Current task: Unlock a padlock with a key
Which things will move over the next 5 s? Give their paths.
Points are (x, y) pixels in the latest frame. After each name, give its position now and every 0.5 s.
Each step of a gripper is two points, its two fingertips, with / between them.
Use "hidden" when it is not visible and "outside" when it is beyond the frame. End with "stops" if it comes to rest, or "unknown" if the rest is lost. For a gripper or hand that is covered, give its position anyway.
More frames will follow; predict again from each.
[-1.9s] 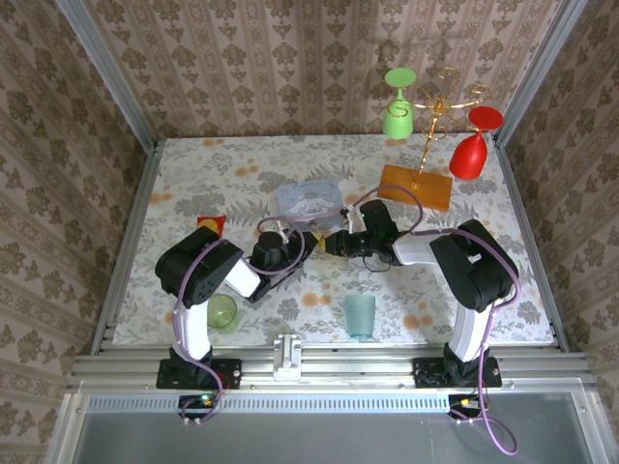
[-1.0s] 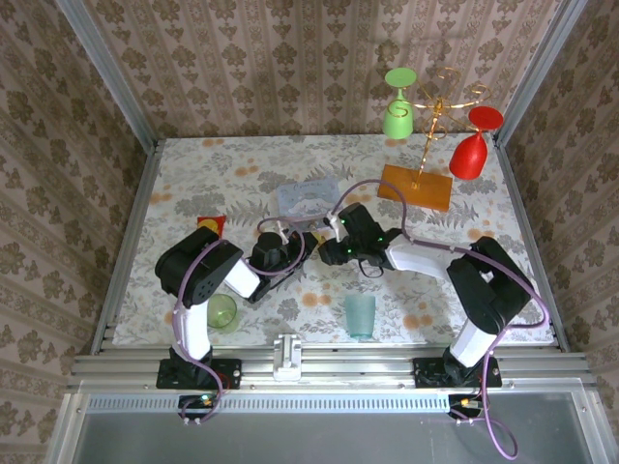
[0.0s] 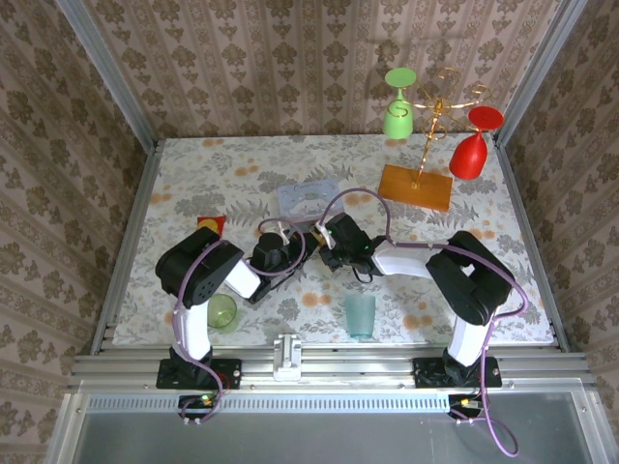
robot's left gripper: (321, 236)/(321, 236) (323, 235)/(323, 235) (302, 241)/(307, 237) (315, 213)/(324, 212) (310, 237)/(314, 237) (308, 235)/(312, 236) (293, 213)/(300, 213) (282, 224)/(289, 224) (280, 227)/(287, 227) (281, 227)/(288, 227) (290, 199)/(298, 200)
robot's right gripper: (326, 249)/(330, 246) (328, 247)/(330, 246) (329, 242)/(331, 242) (329, 243)/(330, 244) (330, 249)/(332, 250) (331, 249)/(338, 251) (324, 236)/(335, 236) (319, 244)/(332, 243) (320, 243)/(330, 242) (319, 238)/(325, 238) (319, 236)/(322, 236)

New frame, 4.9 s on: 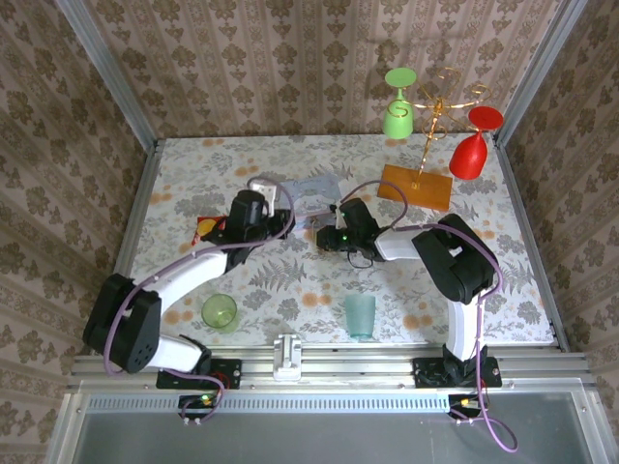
brass padlock: (320, 238) (321, 239) (322, 238) (320, 236) (319, 234) (321, 232) (324, 231) (332, 222) (351, 227) (348, 236) (359, 244)
small metal key: (324, 251) (323, 252) hidden hidden hidden hidden hidden hidden hidden (345, 246) (356, 257)
robot's left gripper: (286, 211)/(293, 211) (310, 192)/(318, 195) (311, 197)/(318, 200) (311, 196)/(317, 199) (311, 197)/(316, 199) (312, 198)/(314, 199) (312, 198)/(313, 199) (310, 199)/(312, 200) (294, 198)/(309, 206) (290, 213)/(318, 231) (277, 217)/(304, 236)
robot's right gripper: (320, 236)/(323, 237) (321, 237)/(323, 238) (320, 234)/(322, 235) (319, 232)/(321, 232) (317, 229)/(319, 230) (325, 223)/(327, 224) (325, 220)/(328, 221) (335, 207)/(337, 208) (346, 225)/(348, 226) (342, 231)/(344, 233) (356, 245)/(358, 246)

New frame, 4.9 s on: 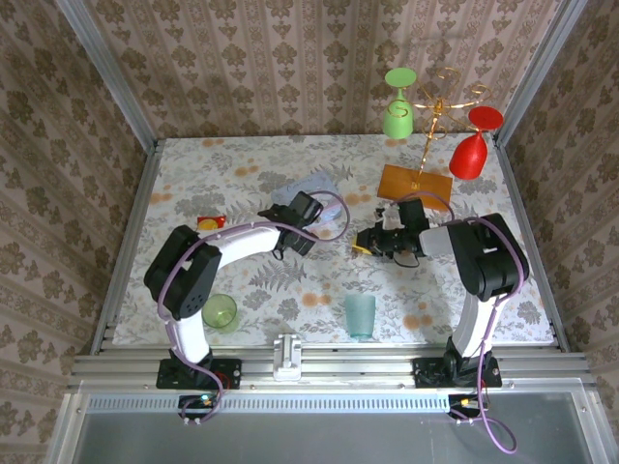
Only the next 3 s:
small metal key: (355, 256) (362, 259) (367, 261) stops
robot's left gripper: (279, 216)/(306, 234) (266, 221)/(294, 238) (260, 219)/(289, 234) (249, 209)/(278, 221) (242, 207)/(273, 212) (188, 186)/(224, 182) (182, 213)/(216, 210)
robot's right gripper: (353, 243)/(355, 244) (362, 251)/(365, 252) (367, 249)/(373, 251) (366, 248)/(375, 250) (369, 244)/(383, 246) (381, 217)/(413, 217) (416, 214)/(450, 213)

